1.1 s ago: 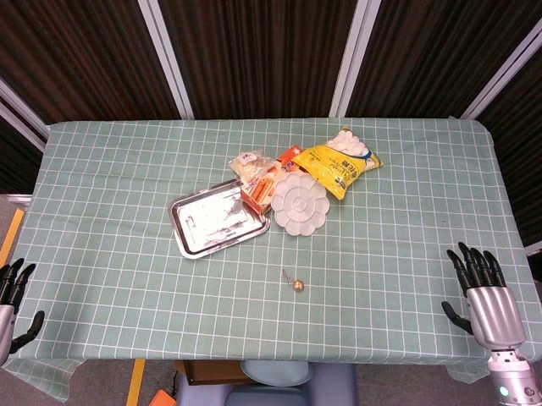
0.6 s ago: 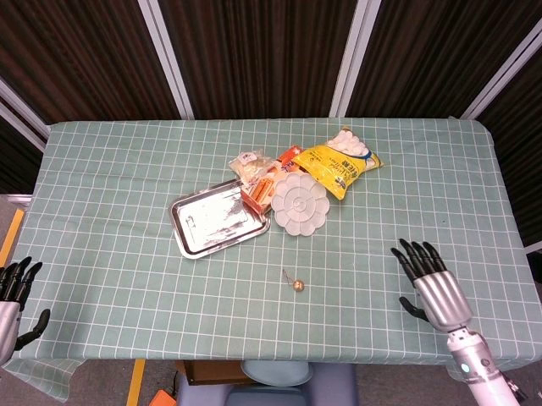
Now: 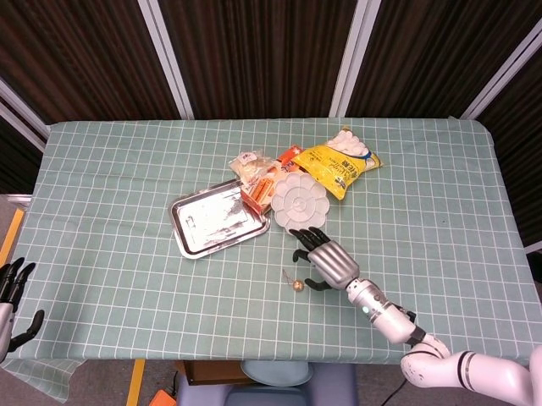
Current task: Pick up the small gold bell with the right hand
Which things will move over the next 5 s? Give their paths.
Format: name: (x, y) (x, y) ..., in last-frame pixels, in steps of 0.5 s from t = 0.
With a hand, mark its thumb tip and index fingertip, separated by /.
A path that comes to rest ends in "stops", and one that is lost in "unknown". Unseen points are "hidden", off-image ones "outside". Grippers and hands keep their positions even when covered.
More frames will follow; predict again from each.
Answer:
small gold bell: (297, 285) (297, 285) (297, 285) (296, 285) (302, 281) (311, 275) (313, 271) (304, 278) (304, 282) stops
right hand: (306, 281)/(295, 260) (303, 288)/(296, 273) (300, 287)/(296, 278) (298, 287)/(297, 281) (302, 283)/(301, 278) (309, 277)/(309, 272) (312, 274)/(311, 270) (307, 280)/(307, 276) (306, 283)/(305, 279) (330, 277)/(318, 251) (416, 284)/(417, 240)

